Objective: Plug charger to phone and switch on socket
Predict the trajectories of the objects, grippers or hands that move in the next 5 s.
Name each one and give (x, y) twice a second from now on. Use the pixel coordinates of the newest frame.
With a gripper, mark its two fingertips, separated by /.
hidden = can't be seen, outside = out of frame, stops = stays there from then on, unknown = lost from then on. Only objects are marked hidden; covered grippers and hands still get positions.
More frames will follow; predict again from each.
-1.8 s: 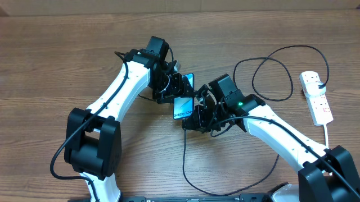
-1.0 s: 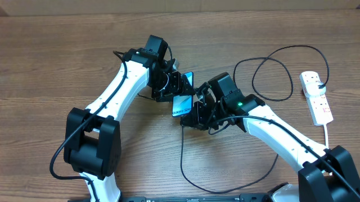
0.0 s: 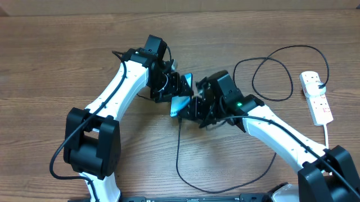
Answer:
blue Galaxy smartphone: (181, 95) (182, 98) (183, 98) (183, 97) (184, 93) (184, 86) (185, 79) (189, 78) (189, 77) (187, 74) (184, 74)
black charger cable plug: (180, 120) (181, 122) (183, 123) (184, 123) (186, 120) (186, 114) (185, 109) (185, 110) (184, 109) (183, 107) (181, 105)
robot's left gripper: (174, 100)/(189, 95) (175, 102)/(190, 97) (176, 103)/(191, 98) (177, 102)/(192, 98) (178, 101)/(193, 96) (182, 94)/(196, 89) (192, 81)/(194, 79) (195, 80)/(195, 80) (196, 80)/(196, 80) (195, 77)/(195, 77) (192, 76)/(192, 76)
robot's right gripper: (180, 115)/(184, 117) (178, 110)/(192, 113) (180, 107)/(187, 108) (187, 108)/(187, 108) (188, 105)/(188, 105) (187, 97)/(187, 97) (188, 93)/(188, 93) (187, 91)/(192, 94) (193, 99)/(196, 101) (181, 119)/(188, 116) (178, 111)/(185, 111)

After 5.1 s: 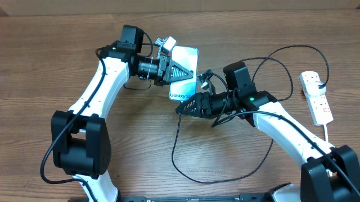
blue Galaxy smartphone: (184, 74) (179, 79) (178, 77) (177, 75) (177, 74) (176, 73) (175, 71) (174, 70) (174, 71) (175, 72) (176, 74)
black charger cable plug: (181, 105) (179, 108) (178, 106) (177, 104) (177, 103) (176, 101) (176, 100) (175, 99) (175, 99) (175, 102) (176, 104)
robot's left gripper: (191, 77)/(191, 76) (186, 80)/(186, 80) (183, 77)/(183, 77) (184, 74)/(184, 74) (184, 74)/(184, 74) (184, 73)/(184, 73) (183, 72)/(183, 72) (182, 71)/(182, 71) (181, 71)/(181, 71) (180, 72)/(180, 72) (184, 75)/(184, 75)
robot's right gripper: (178, 111)/(184, 112) (182, 107)/(185, 107) (180, 106)/(184, 108) (179, 106)/(182, 107) (177, 102)/(180, 104) (174, 106)/(175, 107) (174, 106)/(174, 106) (172, 104)/(172, 104) (172, 104)/(172, 104) (171, 104)/(172, 105) (180, 91)/(185, 95)

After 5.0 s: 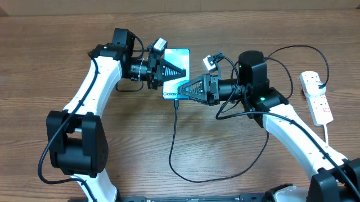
blue Galaxy smartphone: (176, 74) (180, 75) (182, 75) (193, 81) (210, 91) (210, 105) (206, 102) (211, 103) (208, 102) stops
black charger cable plug: (176, 104) (179, 106) (180, 107) (188, 111) (202, 118) (208, 131) (204, 127) (208, 127) (200, 124) stops
robot's left gripper: (184, 75)/(184, 75) (189, 78)/(189, 78) (189, 79)/(190, 74) (176, 86)/(186, 73) (159, 90)/(176, 78) (142, 91)/(164, 83) (136, 91)/(159, 84) stops
robot's right gripper: (180, 91)/(185, 95) (182, 93)/(183, 95) (183, 94)/(183, 94) (186, 99)/(186, 99) (208, 108)/(208, 108) (211, 120)/(211, 120) (207, 116)/(207, 116) (207, 115)/(215, 117) (208, 113)/(218, 116) (222, 96)/(236, 99) (224, 89)/(236, 91)

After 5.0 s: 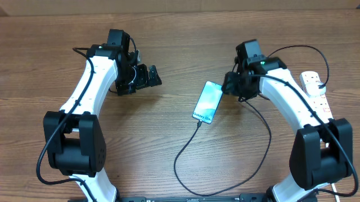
robot's right gripper: (224, 89)/(236, 91) (227, 98)/(227, 98) (222, 96)/(222, 96) (218, 93)/(218, 93) (215, 87)/(222, 86) (260, 87)/(284, 99) (332, 69)/(354, 93) (335, 82)/(356, 105) (323, 97)/(344, 116) (324, 98)/(346, 116) (329, 94)/(350, 113)

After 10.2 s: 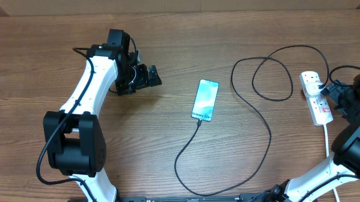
robot's left gripper: (136, 91)/(159, 84) (135, 91)/(159, 84) (135, 91)/(159, 84) (136, 91)/(159, 84) (135, 91)/(159, 84) (135, 91)/(159, 84) (136, 91)/(159, 84) (136, 91)/(159, 84) (143, 81)/(168, 77) (136, 77)/(164, 74) (128, 73)/(156, 71)
robot's right gripper: (322, 95)/(342, 114) (321, 95)/(341, 114) (321, 96)/(341, 115) (320, 100)/(340, 121) (307, 89)/(328, 108) (308, 83)/(329, 102) stops

